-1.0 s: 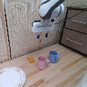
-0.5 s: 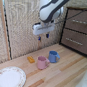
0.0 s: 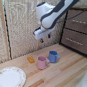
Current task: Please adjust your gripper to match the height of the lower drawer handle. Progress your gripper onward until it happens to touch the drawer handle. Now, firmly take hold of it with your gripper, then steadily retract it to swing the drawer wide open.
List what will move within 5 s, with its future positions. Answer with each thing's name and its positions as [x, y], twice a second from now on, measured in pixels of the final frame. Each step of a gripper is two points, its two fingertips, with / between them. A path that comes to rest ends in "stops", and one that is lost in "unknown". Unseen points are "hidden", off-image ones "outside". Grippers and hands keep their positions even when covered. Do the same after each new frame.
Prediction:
gripper: [49, 38]/[43, 41] [52, 37]/[46, 41] [57, 35]/[51, 41] [61, 33]/[56, 39] [64, 33]/[61, 39] [67, 34]/[64, 40] [71, 35]/[68, 42] [75, 39]/[72, 45] [78, 40]/[75, 46] [77, 42]/[74, 46] [76, 41]/[76, 43]

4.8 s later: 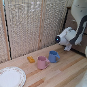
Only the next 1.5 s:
brown fabric drawer: [75, 41] [75, 42] [74, 43] [72, 44]
gripper: [77, 41]/[75, 44] [75, 42]/[75, 43] [71, 44]/[70, 45] [67, 45]/[66, 46]

